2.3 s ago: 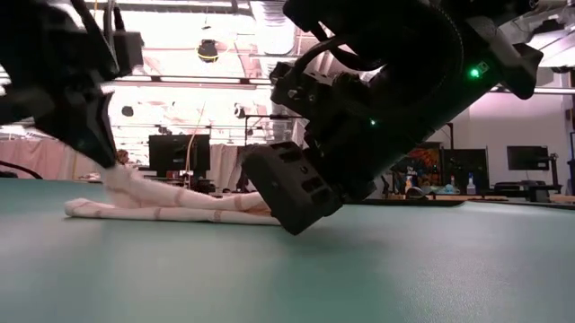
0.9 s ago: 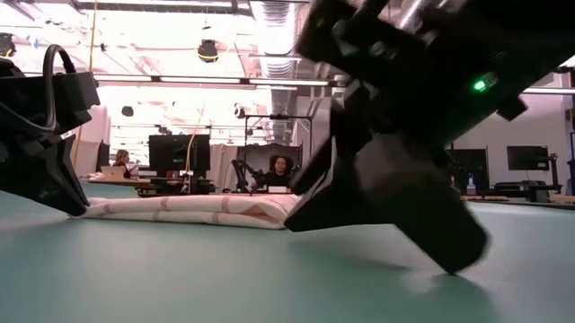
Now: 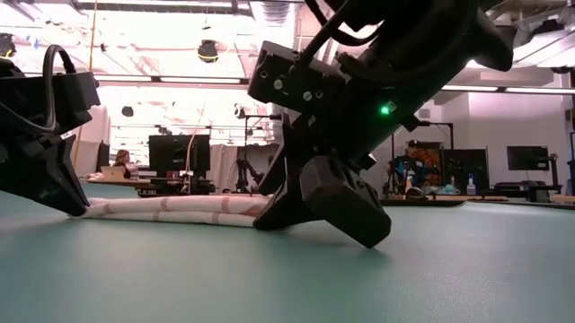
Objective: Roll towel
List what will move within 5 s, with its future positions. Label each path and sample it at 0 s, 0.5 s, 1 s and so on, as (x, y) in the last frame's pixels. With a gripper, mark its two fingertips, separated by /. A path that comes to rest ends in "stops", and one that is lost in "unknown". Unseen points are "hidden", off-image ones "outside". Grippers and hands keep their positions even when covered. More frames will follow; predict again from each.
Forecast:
white towel with red checks: (187, 211) (187, 211) (183, 209) (185, 211) (187, 211) (188, 210) (212, 187) (251, 148) (276, 127) (280, 132) (278, 152)
robot's left gripper: (76, 216)/(76, 216) (76, 217)/(76, 217) (64, 183)/(60, 185) (45, 204)/(3, 223) (84, 195)/(35, 226) (114, 206)/(80, 235) (132, 176)/(131, 176) (190, 43)/(190, 43) (224, 68)/(224, 68) (240, 43)/(240, 43) (202, 139)/(202, 139)
robot's right gripper: (261, 249)/(265, 210) (281, 266)/(282, 259) (304, 284)/(304, 282) (333, 297)/(332, 295) (336, 297)/(335, 295) (335, 297)/(335, 295) (347, 190)/(347, 189) outside (339, 55)/(339, 54) (339, 54)/(339, 54) (359, 119)/(359, 119)

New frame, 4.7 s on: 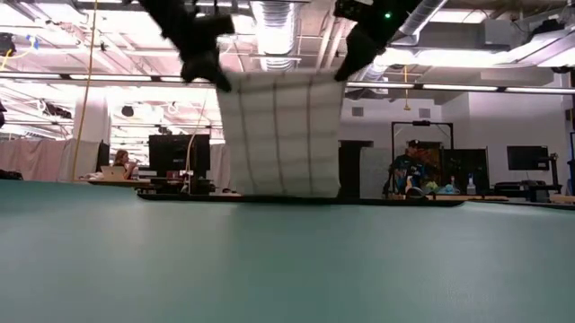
white towel with red checks: (281, 134) (278, 152) (275, 172) (272, 183) (269, 188) (266, 193) (264, 194) (261, 188) (256, 176) (251, 174) (243, 178)
robot's left gripper: (230, 84)/(230, 84) (194, 134)/(194, 134) (190, 161)/(190, 161) (156, 189)/(156, 189) (158, 187)/(154, 188) (158, 187)/(154, 188) (155, 189)/(150, 189) (164, 153)/(159, 152) (173, 117)/(170, 116) (178, 109)/(175, 108) (177, 111)/(174, 110)
robot's right gripper: (339, 76)/(339, 75) (370, 118)/(370, 118) (368, 171)/(368, 170) (383, 178)/(383, 178) (410, 188)/(398, 182) (431, 262)/(390, 206) (388, 258)/(368, 203) (387, 261)/(365, 204) (383, 267)/(361, 211) (347, 247)/(330, 194) (333, 241)/(317, 190)

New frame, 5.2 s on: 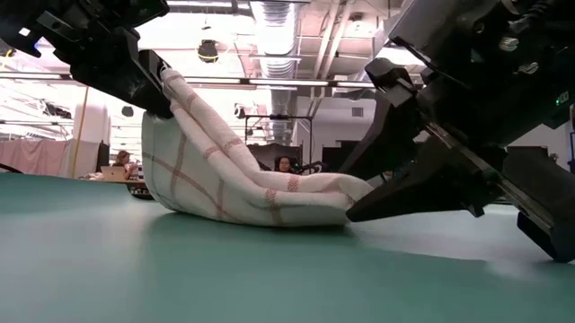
white towel with red checks: (239, 179) (225, 187) (210, 187) (211, 191) (209, 194) (211, 187) (217, 183) (220, 186) (220, 193) (221, 198) (218, 201)
robot's left gripper: (177, 112)/(174, 110) (127, 133)/(121, 132) (104, 166)/(97, 166) (108, 168)/(107, 168) (112, 182)/(111, 182) (115, 182)/(114, 182) (153, 160)/(152, 160) (138, 185)/(138, 185) (130, 205)/(130, 205) (128, 217)/(128, 217) (126, 220)/(126, 219)
robot's right gripper: (330, 233)/(319, 199) (327, 218)/(327, 217) (323, 227)/(323, 226) (310, 210)/(310, 210) (301, 204)/(301, 204) (293, 170)/(293, 170) (290, 166)/(290, 166) (307, 194)/(307, 194) (313, 204)/(313, 204) (318, 209)/(318, 209) (309, 230)/(309, 230)

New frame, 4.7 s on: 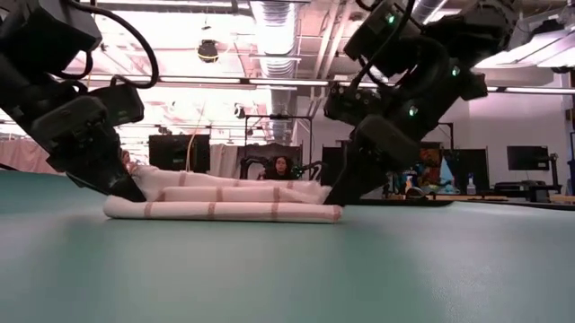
white towel with red checks: (222, 199) (216, 203) stops
robot's left gripper: (130, 216)/(130, 216) (121, 223)/(121, 222) (121, 222)/(116, 222) (114, 219)/(109, 218) (96, 205)/(89, 205) (129, 162)/(128, 162) (151, 178)/(151, 178) (146, 218)/(146, 218) (141, 222)/(141, 222) (140, 224)/(140, 224) (137, 226)/(137, 226)
robot's right gripper: (320, 216)/(320, 216) (312, 232)/(312, 232) (317, 237)/(317, 237) (318, 238)/(318, 238) (317, 238)/(317, 238) (317, 238)/(317, 238) (317, 238)/(317, 238) (308, 228)/(309, 226) (312, 171)/(305, 158) (293, 213)/(281, 187) (301, 276)/(291, 247)

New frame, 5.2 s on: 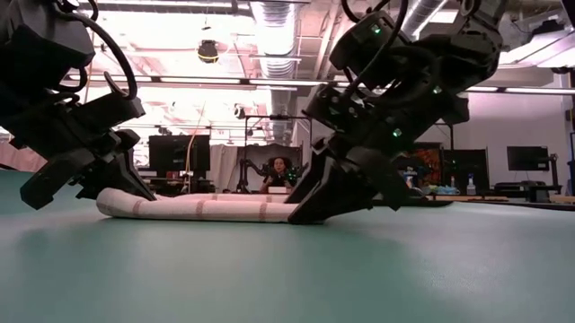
white towel with red checks: (214, 207) (214, 207) (221, 203) (214, 197) (211, 197) (212, 195) (213, 194) (214, 196) stops
robot's left gripper: (136, 226)/(136, 226) (136, 226)/(136, 226) (127, 236)/(127, 236) (124, 243)/(124, 243) (115, 246)/(115, 246) (78, 199)/(78, 199) (122, 115)/(122, 115) (154, 169)/(154, 169) (145, 185)/(145, 185) (133, 211)/(133, 211) (129, 215)/(129, 215)
robot's right gripper: (302, 277)/(296, 252) (304, 267)/(303, 259) (306, 224)/(306, 223) (278, 181)/(278, 182) (288, 215)/(289, 216) (290, 219)/(292, 220) (290, 219)/(291, 221) (289, 219)/(291, 221) (290, 220)/(291, 221) (289, 212)/(292, 215) (285, 171)/(286, 175)

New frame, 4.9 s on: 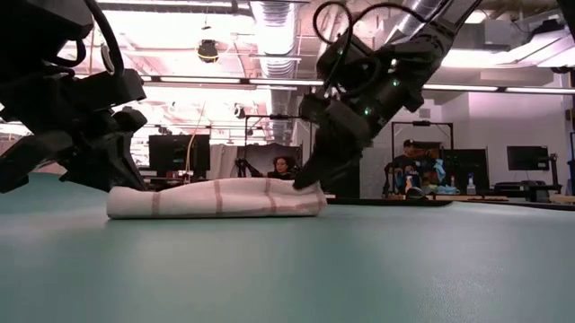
robot's left gripper: (129, 214)/(129, 215) (128, 216)/(128, 216) (127, 216)/(127, 216) (124, 209)/(124, 209) (121, 197)/(121, 197) (144, 126)/(144, 126) (146, 159)/(146, 159) (141, 207)/(141, 207) (135, 221)/(135, 221) stops
robot's right gripper: (287, 187)/(289, 191) (272, 152)/(268, 154) (276, 193)/(276, 194) (284, 243)/(285, 242) (285, 248)/(287, 247) (282, 246)/(284, 245) (282, 246)/(284, 245) (281, 245)/(284, 244) (277, 157)/(277, 158) (284, 205)/(269, 180) (295, 229)/(284, 209)

